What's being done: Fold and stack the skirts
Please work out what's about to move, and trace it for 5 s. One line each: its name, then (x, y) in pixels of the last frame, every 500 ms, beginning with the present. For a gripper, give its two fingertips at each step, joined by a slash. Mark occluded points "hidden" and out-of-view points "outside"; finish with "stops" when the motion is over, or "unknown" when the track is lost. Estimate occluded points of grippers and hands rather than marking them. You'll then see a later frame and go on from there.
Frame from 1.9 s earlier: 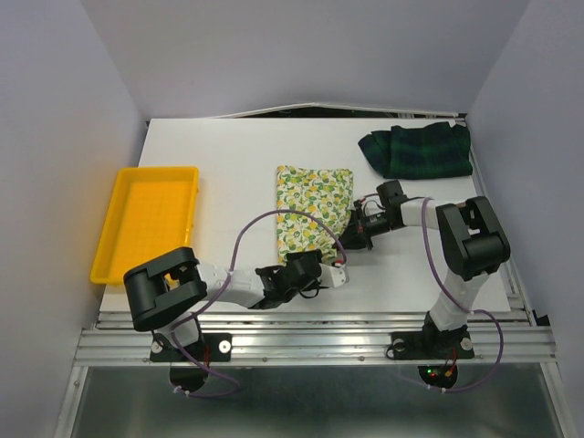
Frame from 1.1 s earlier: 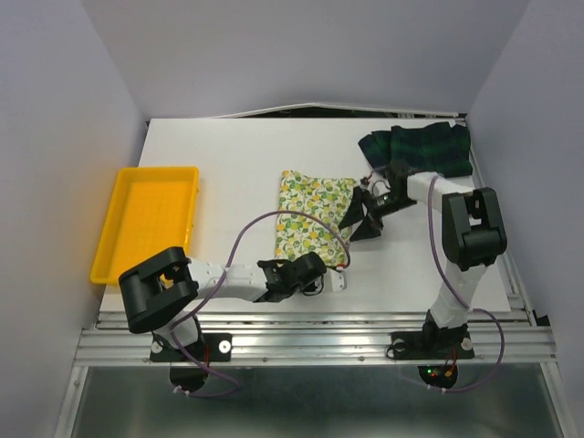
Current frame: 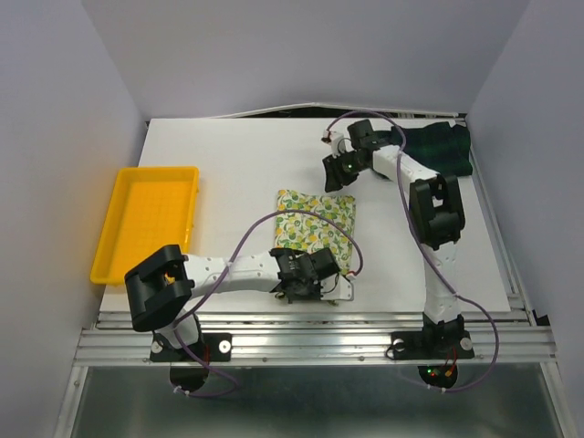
lemon-print skirt: (314, 242) (312, 255) (306, 272) (301, 273) (301, 271) (300, 272) (300, 272) (300, 272) (302, 271) (315, 256) (335, 204)
robot's left gripper: (300, 291)/(300, 292) (307, 290)/(307, 291) (306, 265)/(306, 266) (296, 248)/(296, 248) (292, 242)/(291, 247) (291, 214)/(294, 230) (297, 258)/(298, 266) (296, 260)/(299, 272) (291, 263)/(295, 276) (311, 252)/(314, 263) (323, 202)/(329, 213)
robot's right gripper: (326, 190)/(333, 186) (317, 215)/(318, 214) (308, 241)/(309, 241) (308, 246)/(308, 245) (308, 246)/(308, 245) (308, 246)/(308, 245) (311, 237)/(312, 237) (344, 202)/(350, 201) (348, 247)/(360, 250) (358, 247)/(376, 252) (386, 220)/(403, 225)

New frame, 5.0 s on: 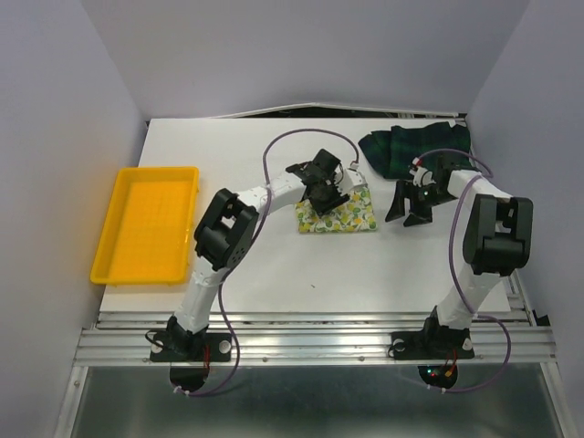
lemon-print skirt: (335, 204) (335, 204) (335, 204) (335, 204) (335, 204) (335, 204) (337, 195) (340, 181) (356, 142) (385, 131) (414, 140)
robot's left gripper: (323, 201)/(329, 213) (287, 170)/(310, 185) (274, 213)/(297, 212) (283, 219)/(305, 216) (295, 223)/(315, 220) (305, 219)/(306, 219) (307, 209)/(308, 209) (311, 194)/(313, 194) (325, 158)/(326, 158) (366, 133)/(367, 133) (389, 157)/(390, 157)
robot's right gripper: (386, 220)/(403, 225) (380, 205)/(395, 212) (365, 204)/(381, 210) (365, 211)/(382, 217) (362, 219)/(377, 225) (366, 224)/(367, 224) (366, 210)/(366, 210) (372, 185)/(372, 185) (381, 148)/(381, 148) (432, 129)/(432, 129) (453, 153)/(453, 153)

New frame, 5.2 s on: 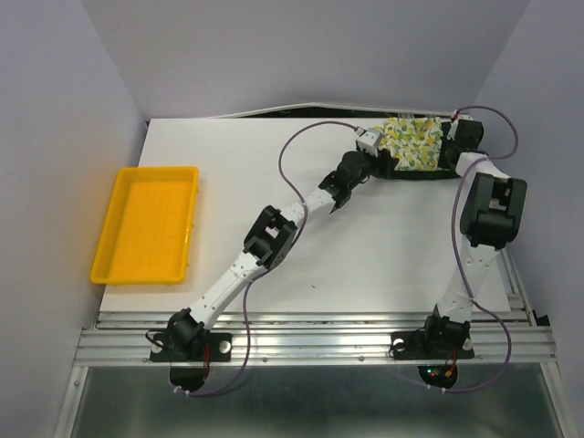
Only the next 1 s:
robot's left gripper: (379, 151)/(396, 158) (351, 136)/(373, 143) (283, 106)/(312, 117)
robot's right gripper: (449, 162)/(449, 162) (441, 156)/(461, 159) (439, 127)/(468, 128)

